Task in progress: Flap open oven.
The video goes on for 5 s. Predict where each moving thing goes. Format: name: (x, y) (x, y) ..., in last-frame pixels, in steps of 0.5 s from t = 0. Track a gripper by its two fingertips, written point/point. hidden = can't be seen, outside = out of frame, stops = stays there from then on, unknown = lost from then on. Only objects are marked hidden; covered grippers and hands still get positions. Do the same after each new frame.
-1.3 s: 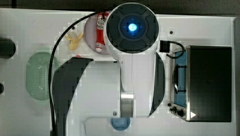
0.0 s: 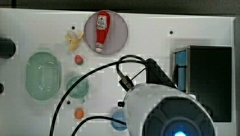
blue oven door with black handle: (180, 79) (180, 79) (180, 79) (180, 79) (180, 79) (180, 79) (180, 79) (179, 79) (174, 78) (164, 78) (159, 77)
black robot gripper: (156, 113)/(165, 104) (159, 106)/(166, 96) (186, 104)/(193, 95) (195, 99)/(201, 91) (191, 91)/(196, 84) (187, 83)/(191, 77) (184, 82)/(187, 77) (181, 81)/(182, 76) (176, 80)/(176, 77) (159, 78)/(159, 76) (148, 82)/(148, 79)

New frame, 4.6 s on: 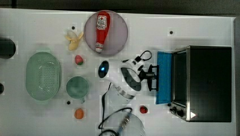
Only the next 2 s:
black robot gripper: (156, 78)/(156, 76) (148, 82)/(148, 79) (147, 79)/(147, 76) (136, 77)/(137, 74) (117, 71)/(125, 71)

